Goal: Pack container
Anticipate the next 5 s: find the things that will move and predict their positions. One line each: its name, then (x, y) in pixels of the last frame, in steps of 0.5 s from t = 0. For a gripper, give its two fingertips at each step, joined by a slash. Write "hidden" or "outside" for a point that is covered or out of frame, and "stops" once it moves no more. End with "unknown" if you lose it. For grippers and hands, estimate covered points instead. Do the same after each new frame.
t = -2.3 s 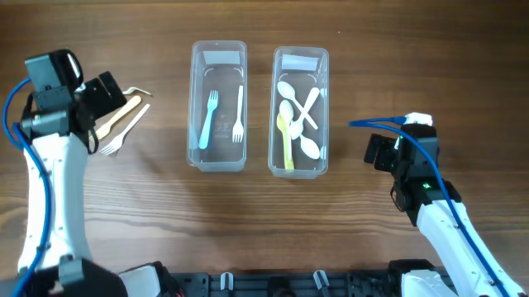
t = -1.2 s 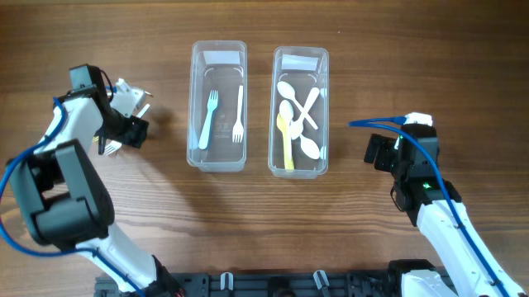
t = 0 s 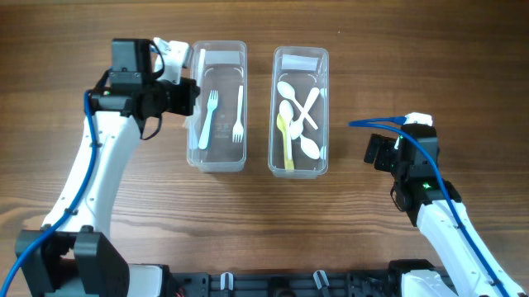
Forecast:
white plastic fork: (195, 91) (224, 127) (228, 128) (229, 128) (229, 128) (229, 128) (229, 128) (229, 128) (229, 128) (230, 130) (231, 132)
yellow plastic fork: hidden hidden (116, 119) (116, 119) (116, 119) (116, 117) (114, 115) (121, 127) (160, 89) (195, 96) (214, 110)
robot's left gripper: (197, 89)/(198, 89) (170, 77)/(209, 82) (92, 133)/(101, 96) (116, 130)/(106, 106) (126, 129)/(123, 122) (130, 127)/(119, 105) (119, 116)/(114, 106) (124, 117)/(124, 117) (132, 73)/(132, 73) (190, 97)/(224, 89) (127, 78)/(127, 52)

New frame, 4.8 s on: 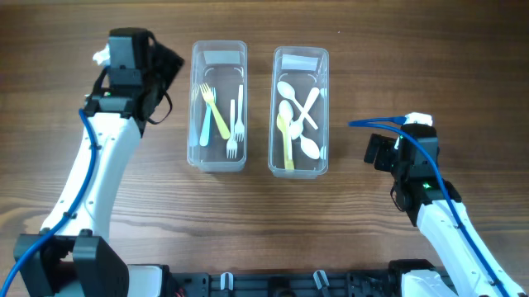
white plastic fork: hidden (122, 92) hidden hidden hidden (122, 93) (122, 95) (123, 96) (114, 105) (102, 115) (103, 116)
robot's left gripper: (159, 77)/(173, 53) (127, 86)/(125, 67) (135, 85)/(135, 70) (133, 73)/(132, 58) (135, 72)/(136, 57) (142, 95)/(144, 79) (126, 72)/(133, 48) (137, 93)/(145, 70) (125, 139)/(136, 116) (129, 130)/(142, 115) (96, 105)/(114, 90)

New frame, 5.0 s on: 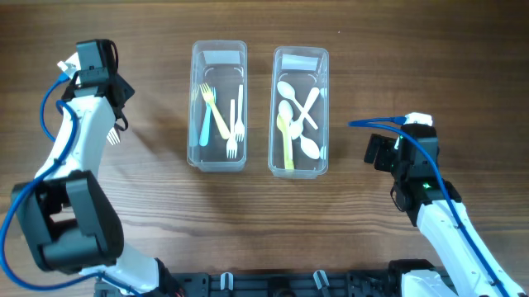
white plastic fork: (103, 116) (105, 115) (144, 96) (207, 64) (230, 115) stops
robot's left gripper: (96, 105)/(114, 90) (103, 127)/(117, 114) (108, 120)/(109, 119) (208, 74)/(208, 74) (194, 78)/(226, 79) (98, 82)/(138, 69) stops
robot's right gripper: (375, 138)/(415, 146) (375, 138)/(415, 146) (375, 138)/(415, 146) (375, 138)/(415, 146) (375, 138)/(415, 146) (375, 138)/(415, 146) (375, 138)/(415, 146) (394, 119)/(438, 129) (424, 153)/(476, 161) (385, 146)/(430, 146) (377, 152)/(424, 149)

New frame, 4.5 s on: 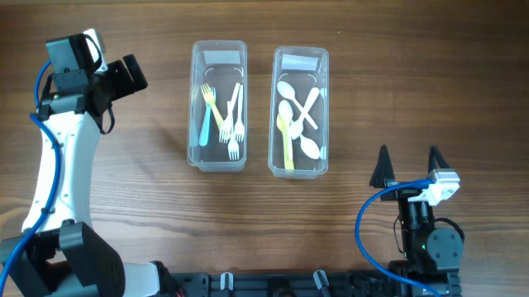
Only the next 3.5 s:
robot's left gripper: (98, 83)/(138, 69) (98, 83)/(138, 69) (98, 83)/(138, 69) (30, 75)/(95, 62) (37, 215)/(110, 208) (118, 160)/(165, 158) (126, 162)/(171, 159) (126, 161)/(171, 160)

